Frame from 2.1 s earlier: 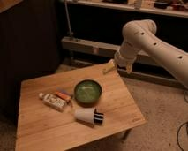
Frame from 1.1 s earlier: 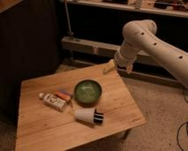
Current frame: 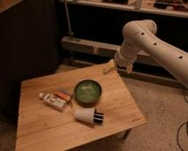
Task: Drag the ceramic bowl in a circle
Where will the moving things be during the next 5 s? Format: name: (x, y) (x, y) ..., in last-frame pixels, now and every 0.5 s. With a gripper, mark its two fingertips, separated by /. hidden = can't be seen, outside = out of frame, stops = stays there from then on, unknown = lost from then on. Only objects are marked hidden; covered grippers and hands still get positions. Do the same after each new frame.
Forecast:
robot's right gripper: (126, 73)/(105, 74) (125, 72)/(105, 74) (120, 64)/(101, 62) (117, 70)/(97, 68) (115, 79)/(97, 76) (112, 85)/(95, 81) (108, 89)/(93, 86) (106, 90)/(94, 87) (104, 90)/(93, 88) (104, 91)/(93, 90) (103, 93)/(92, 91)

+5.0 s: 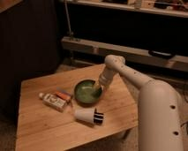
green ceramic bowl: (88, 93) (87, 92) (84, 90) (88, 87) (101, 87) (109, 90) (106, 99) (94, 104) (87, 100) (89, 89) (96, 83)
white paper cup with black sticks: (88, 116) (88, 116) (88, 116) (88, 116) (88, 116) (88, 116) (87, 119) (85, 125) stops
robot's right gripper: (103, 93)/(92, 91) (100, 93)/(94, 92) (96, 89)/(95, 89) (99, 81)/(97, 81) (113, 81)/(111, 81) (123, 89)/(122, 88) (120, 97)/(118, 97) (107, 101)/(106, 101) (98, 97)/(97, 97) (102, 83)/(100, 83) (109, 81)/(107, 81)

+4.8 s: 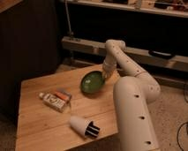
green ceramic bowl: (93, 82) (100, 83) (105, 87) (107, 97) (100, 99) (93, 99) (92, 93) (99, 90) (110, 92) (113, 101) (101, 107)
robot's right gripper: (106, 80)/(105, 80) (113, 82)/(112, 82) (119, 86)/(117, 86) (121, 98)/(119, 97) (114, 103)/(113, 103) (106, 96)/(104, 96) (102, 89)/(100, 89) (109, 86)/(107, 86) (125, 91)/(123, 91) (129, 102)/(127, 102) (114, 105)/(112, 105)

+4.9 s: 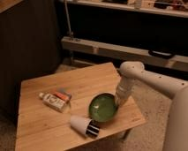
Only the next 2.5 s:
green ceramic bowl: (103, 108) (89, 103) (94, 91) (100, 82) (106, 85) (110, 89)
robot's right gripper: (117, 106)/(116, 106) (103, 99)/(101, 99) (104, 87)/(102, 87) (113, 81)/(111, 81) (119, 85)/(118, 85) (124, 96)/(123, 95)

